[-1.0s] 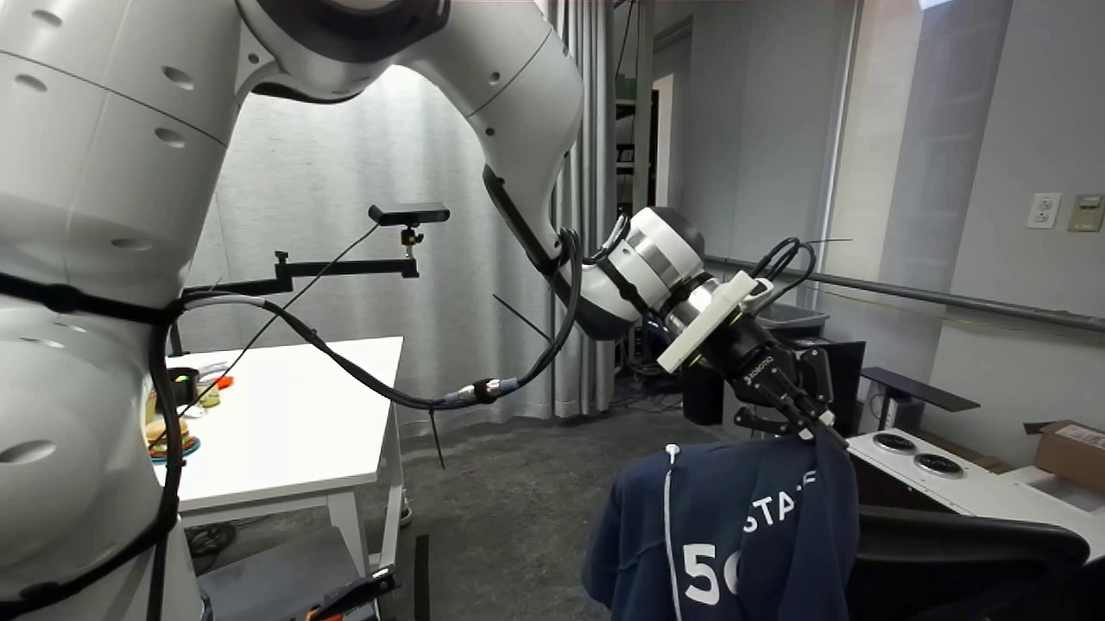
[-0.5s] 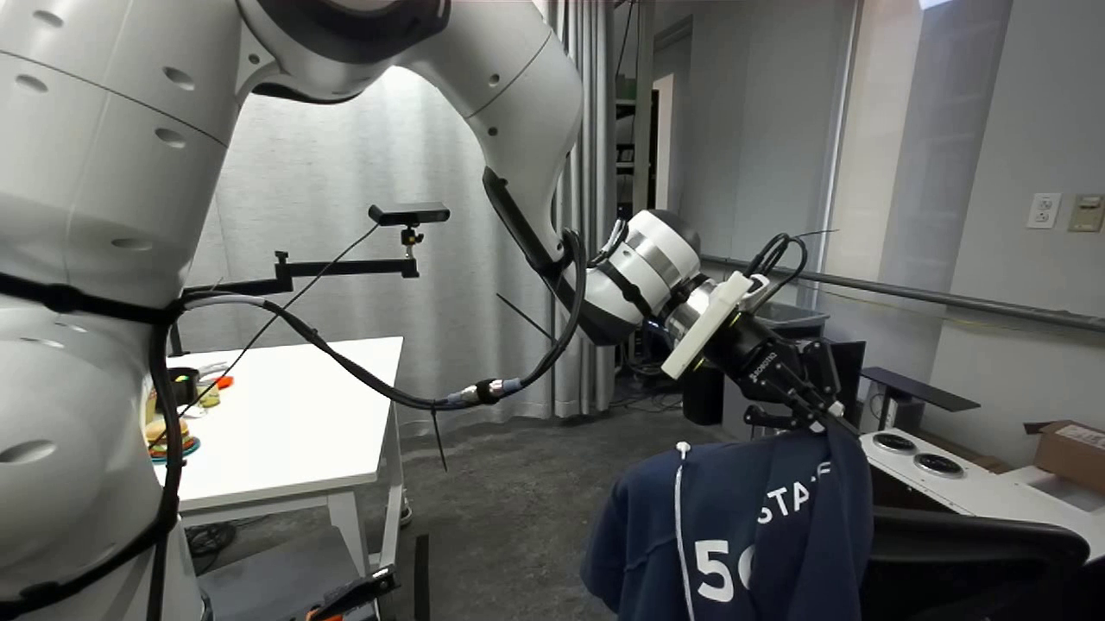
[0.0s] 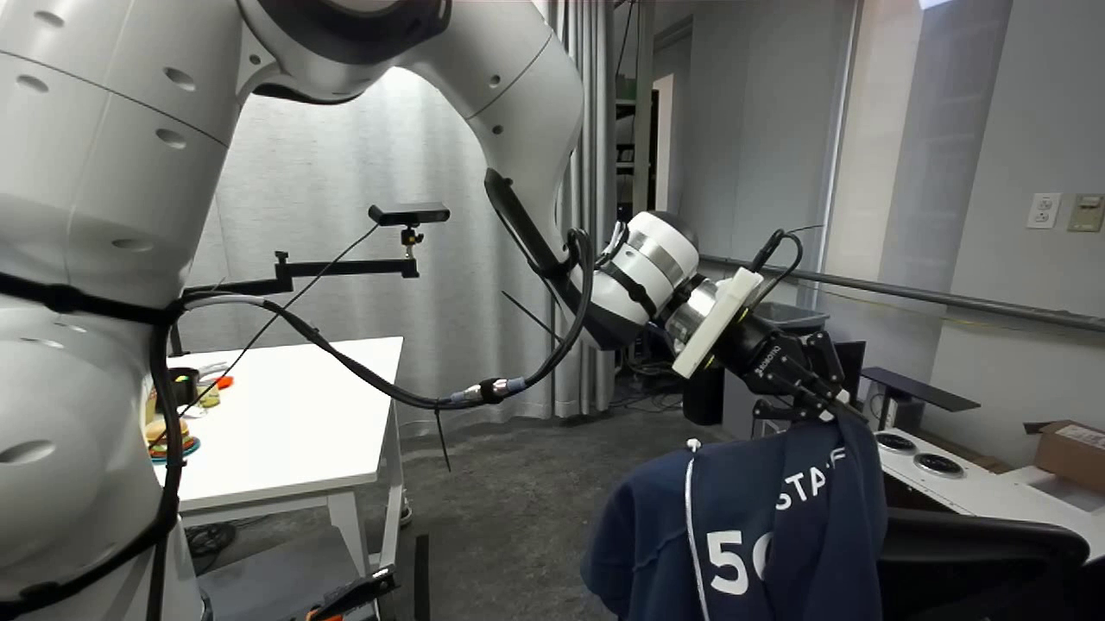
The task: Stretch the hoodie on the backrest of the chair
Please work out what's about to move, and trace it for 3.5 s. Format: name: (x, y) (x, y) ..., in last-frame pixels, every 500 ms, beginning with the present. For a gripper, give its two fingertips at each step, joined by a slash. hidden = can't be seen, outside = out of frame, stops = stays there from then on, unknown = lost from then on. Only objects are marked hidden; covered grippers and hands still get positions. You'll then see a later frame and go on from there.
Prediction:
gripper: (864, 420)/(861, 422) (867, 416)/(864, 418) (869, 414)/(867, 417) (882, 404)/(874, 415) (896, 382)/(868, 424) (899, 359)/(854, 427) (883, 394)/(823, 454) (804, 451)/(729, 480)

